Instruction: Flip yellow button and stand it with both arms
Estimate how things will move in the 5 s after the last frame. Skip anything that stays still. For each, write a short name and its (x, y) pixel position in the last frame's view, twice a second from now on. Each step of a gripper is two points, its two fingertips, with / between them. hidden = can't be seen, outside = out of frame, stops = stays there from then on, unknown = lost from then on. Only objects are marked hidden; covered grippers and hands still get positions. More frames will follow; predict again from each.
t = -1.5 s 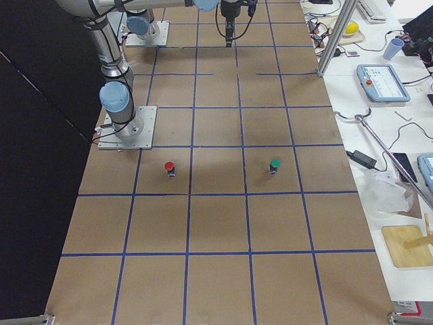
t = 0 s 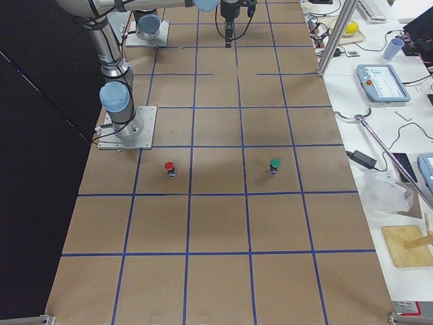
robot's left gripper: outside outside outside/(227, 0) (228, 3)/(222, 9) (228, 4)/(222, 10) (226, 5)/(223, 9) (225, 5)/(222, 7) (228, 2)/(226, 3) outside outside outside
robot's right gripper: (230, 34)/(228, 47) (229, 34)/(228, 47) (229, 34)/(228, 47) (229, 34)/(228, 47) (229, 34)/(228, 47) (230, 34)/(229, 47) (230, 34)/(229, 47) (230, 34)/(229, 47) (232, 35)/(231, 49) (237, 36)/(239, 52) (242, 35)/(244, 56)

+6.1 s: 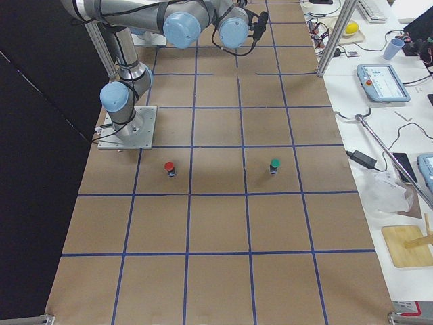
robot's right gripper: outside/(237, 21) outside/(235, 14) outside/(237, 7) outside outside outside outside outside outside stops

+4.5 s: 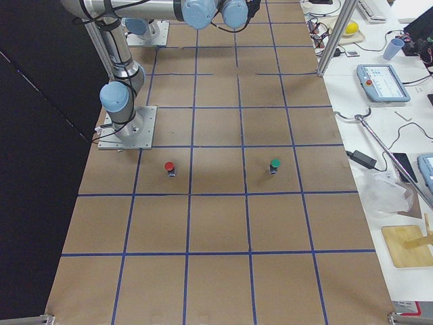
yellow push button: hidden hidden hidden hidden hidden (224, 83) (226, 109) (228, 134) (228, 152) (227, 159) (226, 165)
robot's left gripper: outside outside outside outside (232, 9)/(236, 3) outside/(234, 4) outside stops
robot's right gripper: outside outside outside (220, 2)/(218, 12) (222, 40)/(221, 49) (227, 89)/(227, 96) (231, 123)/(229, 129) (232, 136)/(230, 142) (231, 152)/(228, 159) (231, 161)/(229, 167) (229, 162)/(227, 169)

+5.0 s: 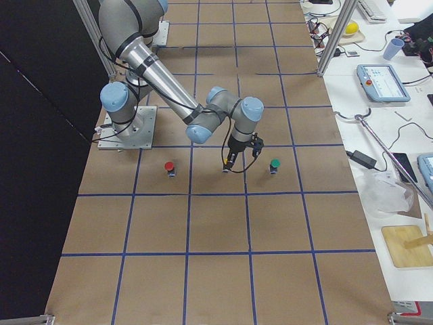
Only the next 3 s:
robot's right gripper: (229, 162)/(227, 169) (233, 156)/(229, 171) (238, 129)/(233, 145) (242, 73)/(240, 87) (235, 44)/(232, 55) (232, 38)/(231, 50) (232, 35)/(233, 48)

